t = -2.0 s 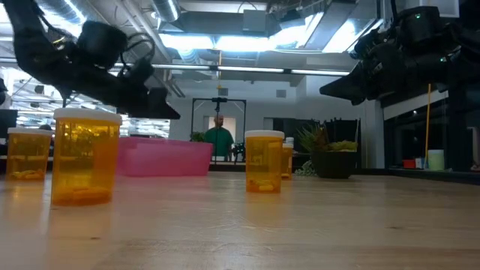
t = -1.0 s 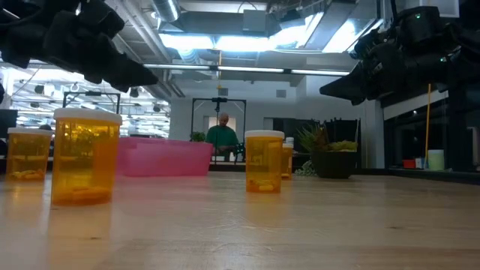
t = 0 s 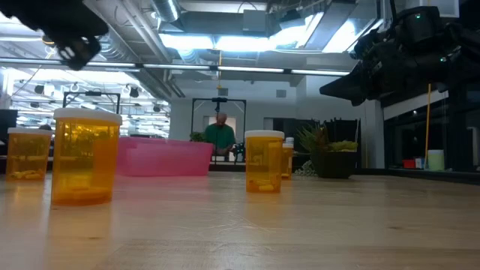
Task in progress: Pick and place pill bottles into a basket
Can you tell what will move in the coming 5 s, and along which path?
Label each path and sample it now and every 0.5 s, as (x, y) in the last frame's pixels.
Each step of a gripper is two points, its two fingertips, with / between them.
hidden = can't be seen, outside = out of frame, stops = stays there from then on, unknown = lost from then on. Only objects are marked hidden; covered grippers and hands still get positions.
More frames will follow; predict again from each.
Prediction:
amber pill bottle with white cap: (85, 156) (85, 156) (85, 156) (85, 156) (85, 156) (86, 156) (89, 156) (91, 156) (91, 156) (91, 156) (92, 149)
robot's left gripper: (105, 31)/(105, 31) outside (8, 64)/outside (28, 86)/outside (37, 95)/outside (47, 133)/outside (81, 156)/(51, 152) (109, 154)/(83, 147) (114, 147)/(86, 139) (114, 146)/(86, 139) (112, 146)/(90, 140)
robot's right gripper: (321, 90)/(321, 90) (325, 90)/(324, 91) (328, 86)/(328, 86) (332, 82)/(331, 83) (333, 81)/(332, 82) (333, 82)/(333, 83) (337, 80)/(336, 81) stops

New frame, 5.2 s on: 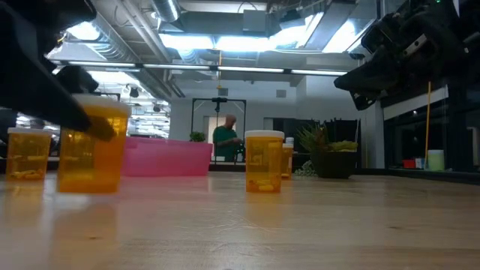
amber pill bottle with white cap: (92, 144) (125, 46) (149, 50) (169, 72) (173, 89) (174, 104) (172, 116) (168, 124) (164, 131) (165, 139) (166, 146)
robot's left gripper: (116, 136)/(93, 128) (139, 35)/(123, 14) (155, 45)/(153, 33) (170, 68)/(178, 65) (171, 88)/(181, 88) (170, 103)/(180, 106) (169, 112)/(179, 113) (163, 122)/(172, 122) (161, 127)/(169, 126) (161, 128)/(170, 128) (162, 140)/(172, 141)
robot's right gripper: (338, 82)/(337, 83) (338, 82)/(337, 83) (338, 82)/(337, 83) (338, 82)/(337, 83) (338, 82)/(337, 83) (338, 82)/(337, 83) (341, 90)/(339, 91) (331, 93)/(330, 94) (328, 93)/(327, 94) (323, 84)/(323, 85) (322, 84)/(322, 85)

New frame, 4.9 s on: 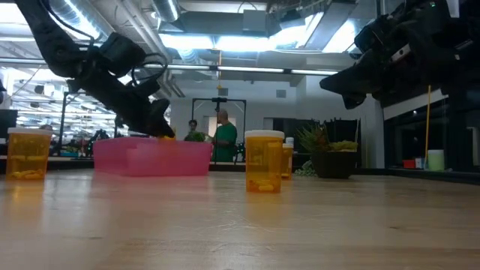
robot's left gripper: (164, 136)/(173, 136) (165, 151)/(174, 152) (166, 151)/(175, 153) (165, 151)/(174, 152) (164, 150)/(175, 151) (171, 143)/(181, 144) (170, 144)/(181, 146) (166, 145)/(176, 147) (165, 122)/(175, 122) (176, 94)/(181, 90) (185, 78)/(183, 71)

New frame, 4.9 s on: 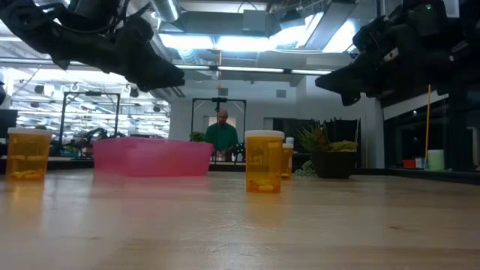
robot's left gripper: (185, 82)/(184, 75) (183, 70)/(181, 66) (173, 67)/(173, 67) (172, 68)/(172, 68) (172, 68)/(172, 67) (174, 76)/(170, 73) (176, 80)/(171, 76) stops
robot's right gripper: (317, 82)/(317, 83) (307, 75)/(307, 75) (303, 77)/(303, 77) (316, 98)/(312, 104) (315, 131)/(310, 137) (299, 157)/(301, 156) (287, 173)/(293, 171) (285, 182)/(293, 181) (280, 179)/(287, 177) (275, 171)/(282, 170) (275, 171)/(282, 170)

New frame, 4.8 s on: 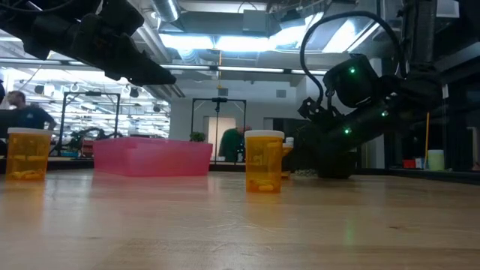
robot's right gripper: (275, 171)/(282, 170) (269, 179)/(276, 177) (270, 182)/(277, 179) (272, 182)/(277, 180) (272, 181)/(277, 179) (271, 181)/(276, 179) (268, 162)/(272, 163) (274, 171)/(277, 170) (277, 180)/(280, 178) stops

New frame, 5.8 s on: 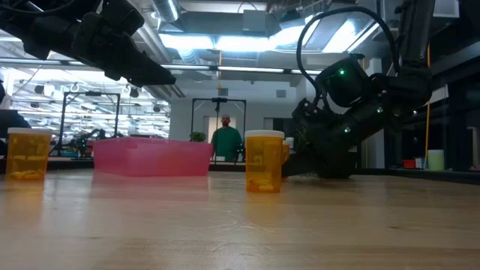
amber pill bottle with white cap: (278, 159) (266, 134) (254, 110) (241, 85) (241, 81) stops
robot's left gripper: (175, 81)/(171, 77) (175, 81)/(171, 77) (177, 84)/(173, 78) (182, 72)/(181, 62) (196, 74)/(197, 62) (227, 76)/(232, 65) (233, 79)/(238, 66) (244, 78)/(249, 67) stops
robot's right gripper: (276, 178)/(277, 177) (272, 152)/(273, 154) (254, 121)/(253, 125) (240, 100)/(239, 104) (238, 94)/(237, 99) (238, 94)/(237, 99) (238, 94)/(236, 98) (239, 95)/(237, 100) (239, 95)/(237, 100) (239, 95)/(237, 99) (243, 90)/(239, 96)

